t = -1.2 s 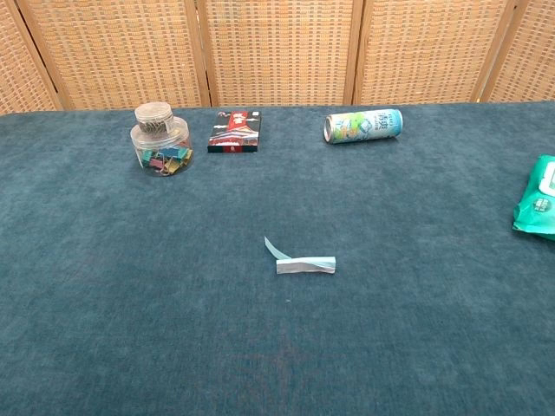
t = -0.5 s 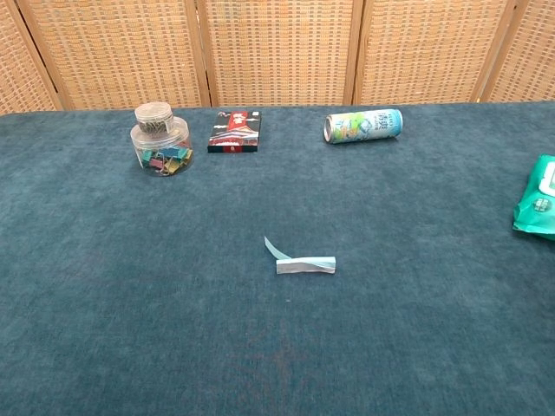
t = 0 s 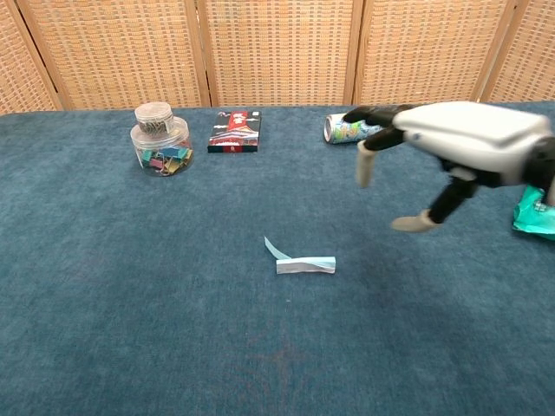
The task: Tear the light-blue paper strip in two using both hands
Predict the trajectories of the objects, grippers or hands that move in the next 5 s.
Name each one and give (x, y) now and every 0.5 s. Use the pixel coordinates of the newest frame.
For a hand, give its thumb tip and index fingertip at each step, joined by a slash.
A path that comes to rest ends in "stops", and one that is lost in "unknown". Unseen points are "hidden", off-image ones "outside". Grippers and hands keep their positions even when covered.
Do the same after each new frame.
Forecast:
light-blue paper pad: (305, 265) (305, 265) (305, 266) (305, 265) (301, 243) (281, 179) (272, 161) (284, 143) (289, 144) (297, 139) (302, 136)
light-blue paper strip: (277, 251) (277, 251) (277, 252) (275, 254) (265, 246) (242, 180) (234, 163) (248, 143) (252, 144) (260, 139) (263, 137)
left robot hand: outside outside outside outside outside outside (162, 143)/(166, 106) (206, 163)/(209, 128) (240, 151)/(237, 127) (250, 144)/(246, 131) (251, 138)/(242, 132)
right robot hand: (393, 224)/(362, 185) (326, 249)/(308, 224) (317, 265)/(306, 247) (318, 272)/(312, 260) (311, 240)/(306, 236) (293, 176)/(287, 170) (284, 158)/(278, 152) (295, 141)/(290, 134) (300, 140)/(295, 134) (308, 137)/(304, 129) (313, 134)/(308, 127)

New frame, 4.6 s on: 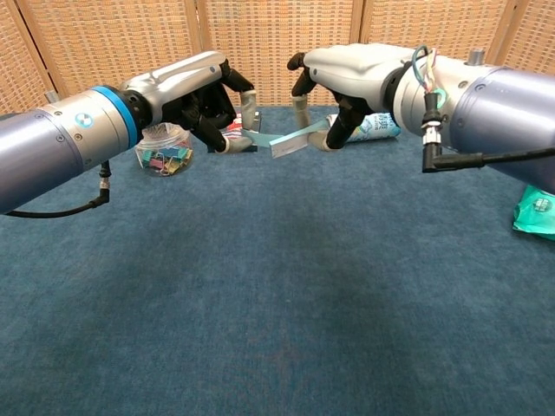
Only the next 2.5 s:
light-blue paper pad: (299, 139) (303, 135) (328, 138) (330, 173) (310, 223) (310, 224)
light-blue paper strip: (262, 139) (264, 136) (171, 120) (115, 141) (114, 188) (114, 188)
left robot hand: (251, 141)/(246, 131) (251, 138)/(241, 132) (161, 127)/(147, 123) (84, 135)/(86, 101) (49, 156)/(77, 77) outside
right robot hand: (309, 137)/(304, 130) (314, 133)/(309, 127) (339, 136)/(334, 130) (361, 149)/(343, 113) (402, 141)/(367, 53) (447, 105)/(414, 4)

